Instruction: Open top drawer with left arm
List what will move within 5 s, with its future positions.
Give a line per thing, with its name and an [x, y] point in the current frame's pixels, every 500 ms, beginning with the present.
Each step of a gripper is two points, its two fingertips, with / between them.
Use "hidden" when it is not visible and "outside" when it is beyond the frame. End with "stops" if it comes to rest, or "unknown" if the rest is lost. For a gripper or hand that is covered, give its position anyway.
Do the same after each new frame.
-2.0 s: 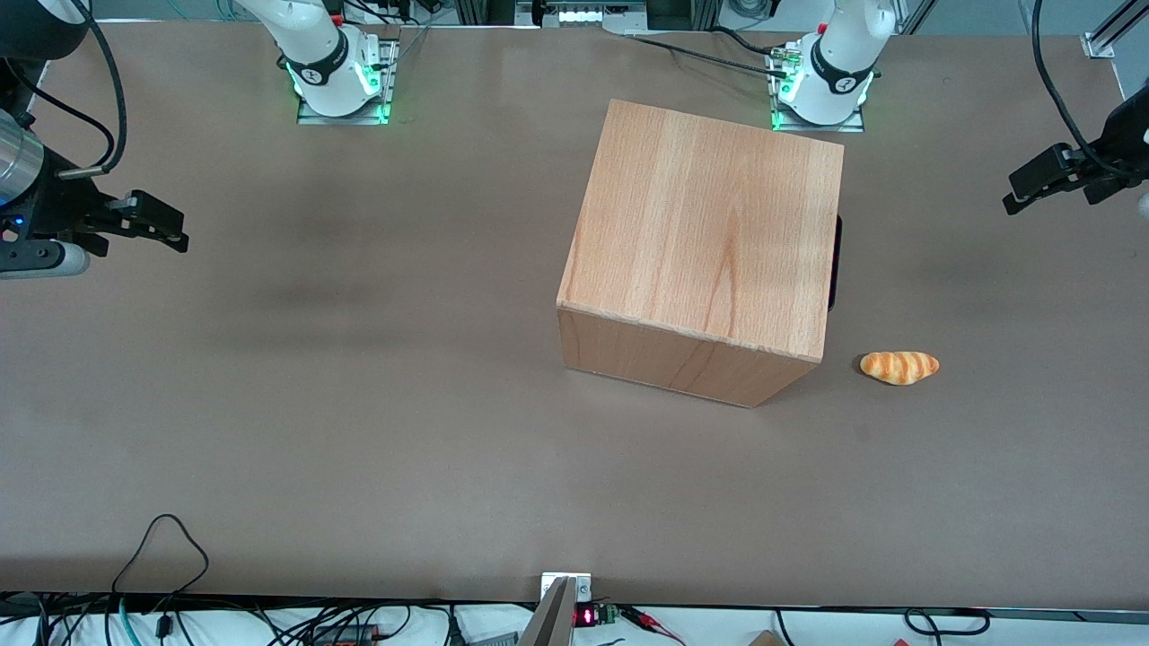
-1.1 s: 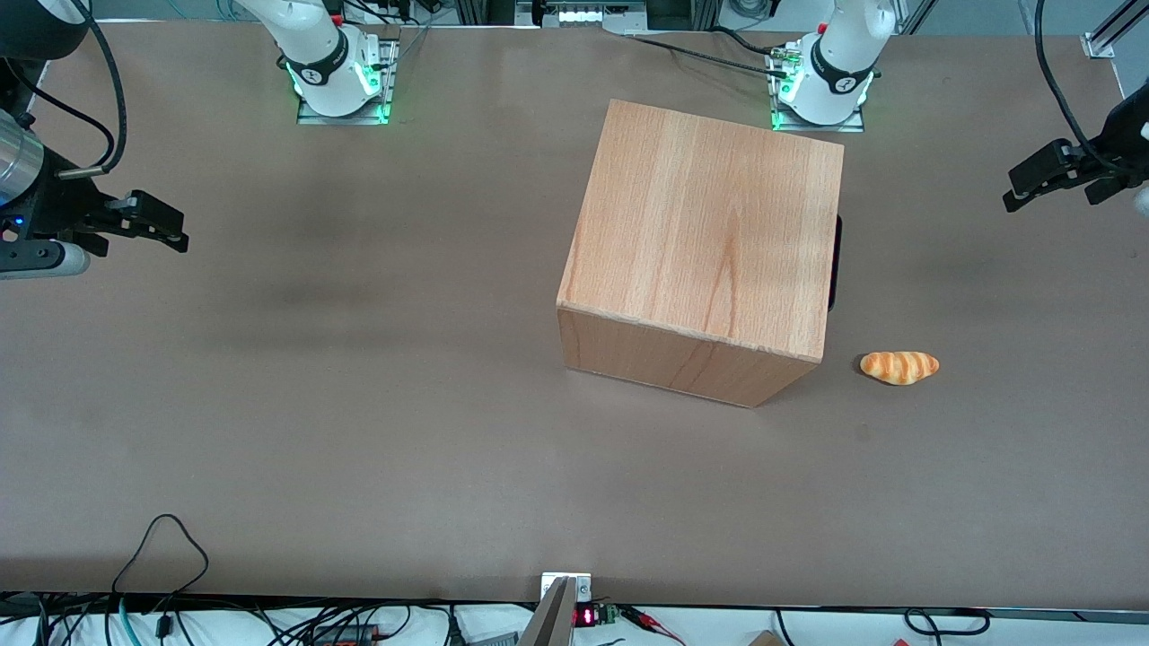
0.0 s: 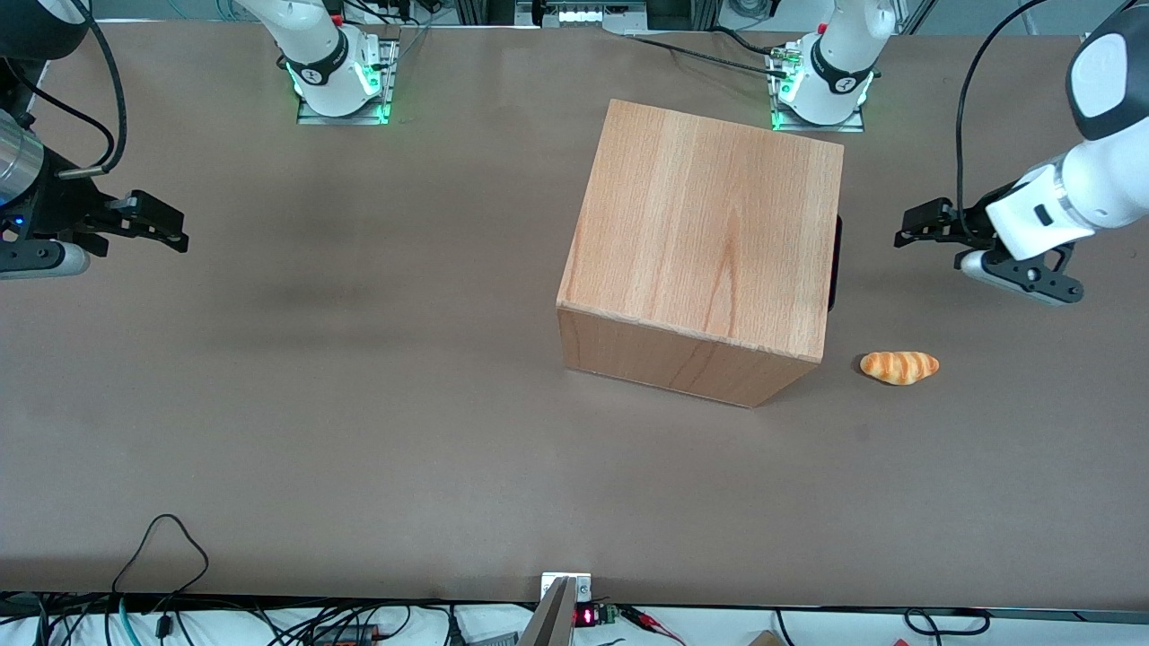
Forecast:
wooden top drawer with black handle: [729, 266] [729, 266] [729, 266] [729, 266] [729, 266] [729, 266] [731, 266] [738, 268] [761, 271] [790, 275] [829, 282]
right gripper: [896, 242]/[903, 219] [870, 255]/[878, 234] [852, 261]/[860, 242] [839, 262]/[847, 245] [835, 262]/[841, 249] [833, 265]/[839, 252] [833, 268]/[838, 255] [836, 272]/[839, 260] [855, 280]/[858, 268] [888, 284]/[889, 273] [928, 287]/[930, 276]

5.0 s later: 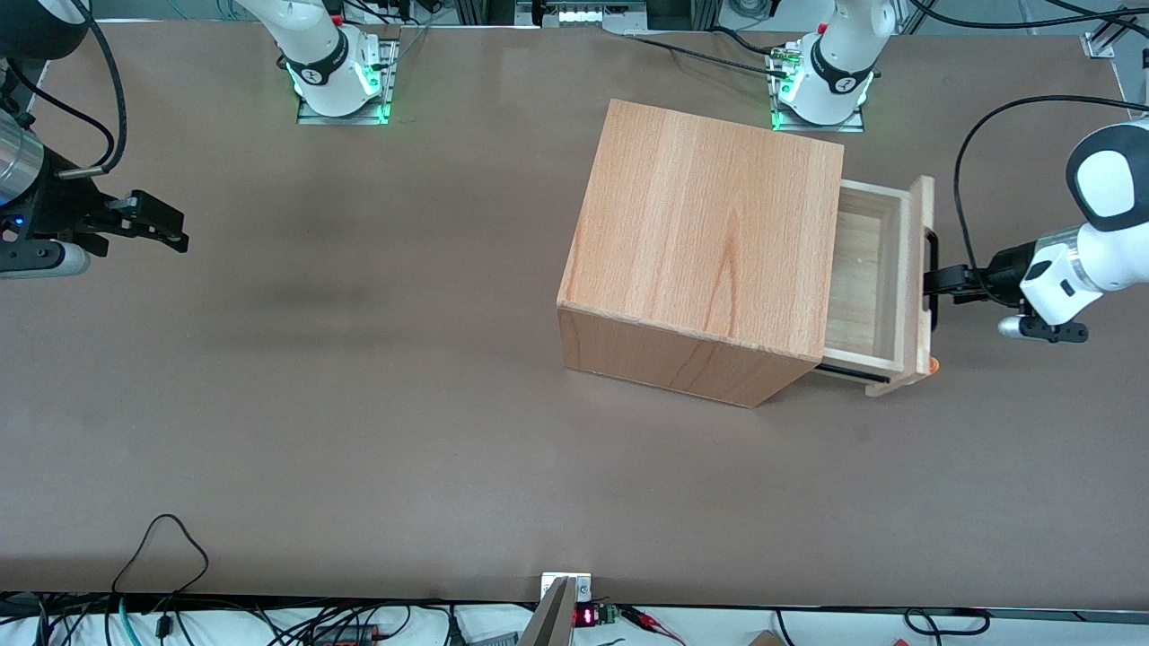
wooden top drawer with black handle: [826, 282] [863, 287] [884, 290] [905, 292] stops
right gripper: [925, 287]/[926, 276] [965, 284]/[967, 275] [987, 285]/[988, 275] [1009, 287]/[1009, 276] [1016, 287]/[1016, 276] [1016, 282]/[1016, 273] [1018, 282]/[1018, 273] [1021, 281]/[1020, 272] [1024, 268]/[1023, 258] [1014, 219]/[1021, 201] [994, 192]/[1003, 169]

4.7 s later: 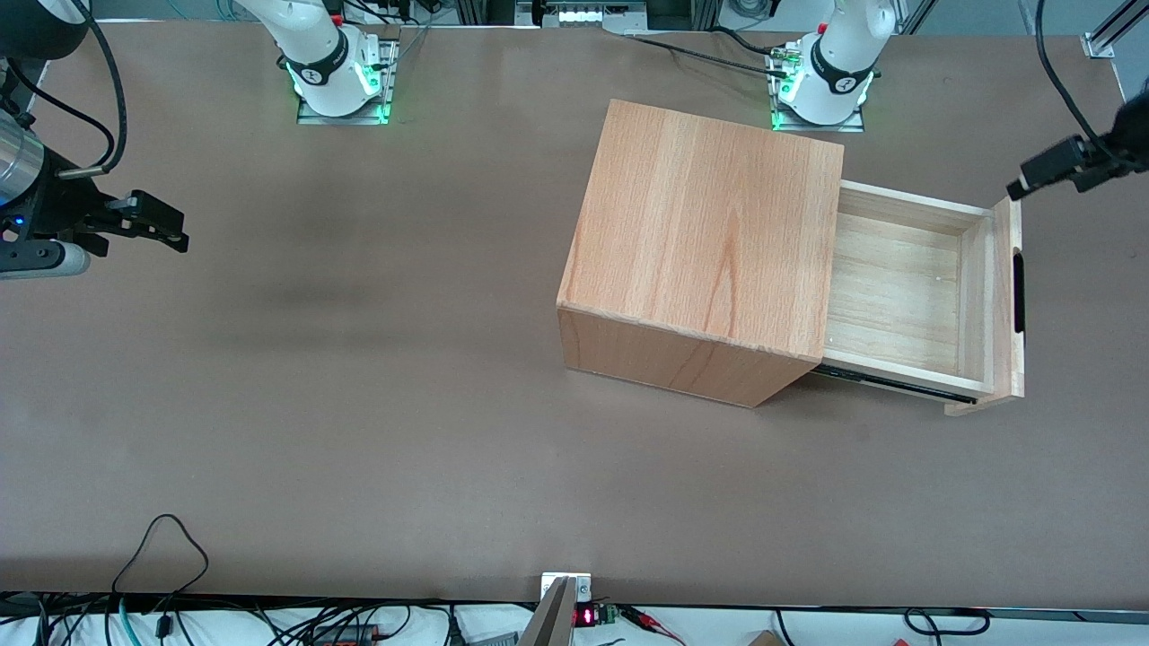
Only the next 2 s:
right gripper: [1009, 196]/[1020, 174] [980, 188]/[987, 164] [952, 180]/[955, 154] [952, 177]/[956, 147] [959, 188]/[965, 159]

